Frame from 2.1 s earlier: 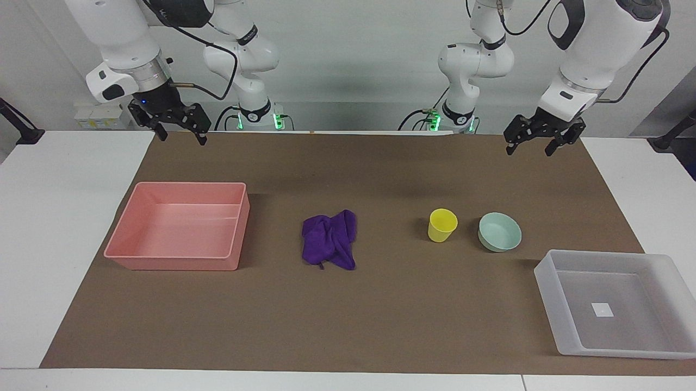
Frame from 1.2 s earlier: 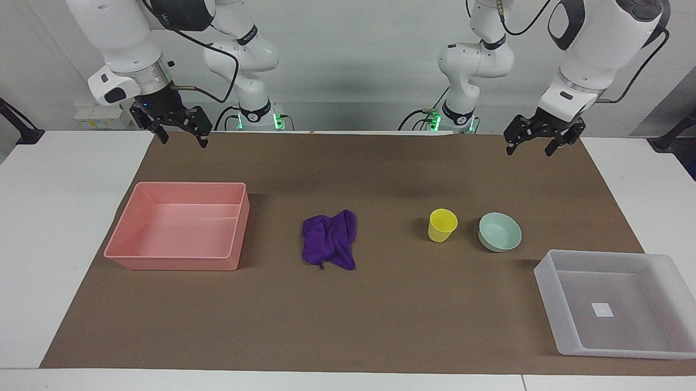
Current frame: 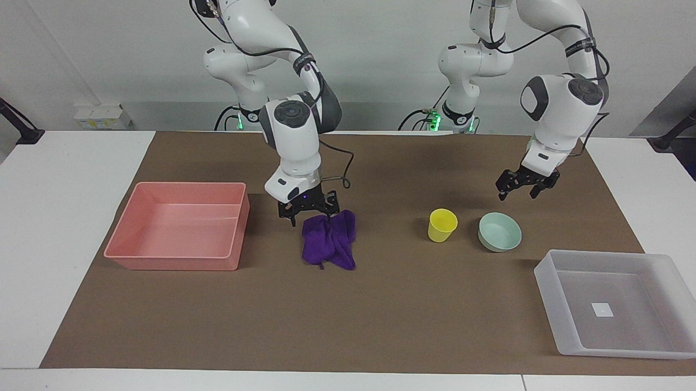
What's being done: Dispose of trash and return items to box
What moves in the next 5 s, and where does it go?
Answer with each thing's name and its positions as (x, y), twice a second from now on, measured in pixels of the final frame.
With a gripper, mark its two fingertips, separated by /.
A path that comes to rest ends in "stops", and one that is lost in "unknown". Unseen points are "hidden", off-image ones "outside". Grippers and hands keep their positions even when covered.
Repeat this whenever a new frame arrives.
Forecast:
purple cloth: (329, 239) (329, 239) (330, 238) (324, 232) (293, 209) (250, 190) (213, 196) (190, 223) (198, 229) stops
pale green bowl: (499, 231) (499, 231) (499, 231) (497, 229) (496, 219) (504, 206) (526, 209) (594, 252) (612, 293) (593, 298) (593, 298)
robot's left gripper: (502, 200)/(531, 198) (500, 221)/(526, 216) (503, 229)/(522, 223) (508, 229)/(510, 228) (507, 219)/(508, 218) (529, 204)/(530, 204) (585, 224)/(587, 224) (628, 261)/(629, 261) (633, 293)/(634, 293) (612, 298)/(613, 298) (615, 291)/(636, 290)
robot's right gripper: (296, 225)/(328, 222) (308, 240)/(338, 236) (317, 242)/(329, 240) (318, 231)/(322, 231) (289, 196)/(293, 197) (221, 179)/(224, 179) (174, 197)/(177, 197) (186, 221)/(189, 222) (183, 224)/(196, 224) (185, 220)/(216, 221) (181, 188)/(215, 189)

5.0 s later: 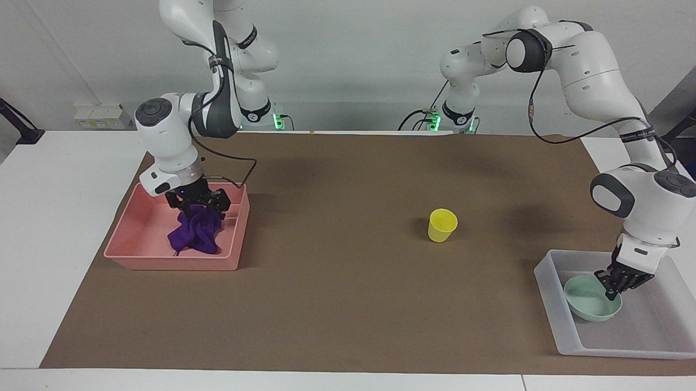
yellow cup: (442, 225) (442, 225) (442, 225) (442, 225) (442, 225) (442, 223) (442, 219) (452, 218) (519, 211) (579, 243) (612, 281)
robot's left gripper: (615, 291)/(636, 290) (598, 265)/(633, 268) (534, 228)/(571, 239) (451, 217)/(481, 229) (437, 212)/(466, 225) (443, 218)/(464, 227) (454, 223)/(455, 223) (478, 215)/(479, 215) (572, 211)/(573, 211) (631, 248)/(632, 248) (630, 278)/(630, 278)
robot's right gripper: (181, 188)/(215, 189) (158, 147)/(195, 149) (141, 122)/(179, 125) stops

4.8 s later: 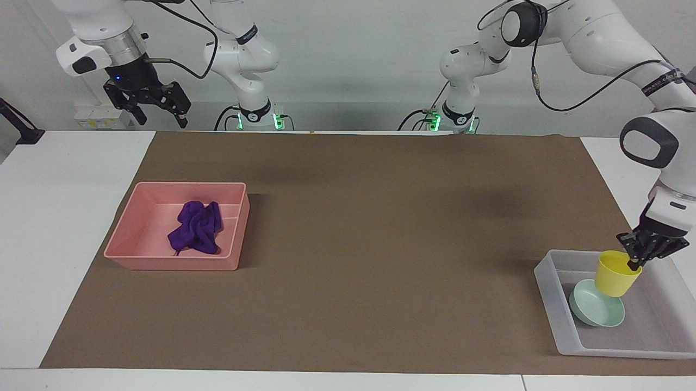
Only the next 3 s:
yellow cup: (617, 274) (606, 290) (602, 292) (598, 294) (607, 303) stops
robot's left gripper: (635, 270)/(636, 270) (622, 285)/(623, 285) (615, 287)/(617, 287) (605, 284)/(636, 283) (600, 257)/(637, 259) (561, 201)/(598, 204) (511, 155)/(549, 159)
robot's right gripper: (145, 122)/(183, 125) (146, 123)/(183, 125) (146, 122)/(183, 125) (146, 122)/(184, 125) (146, 122)/(184, 125) (146, 122)/(184, 125) (154, 134)/(191, 137)

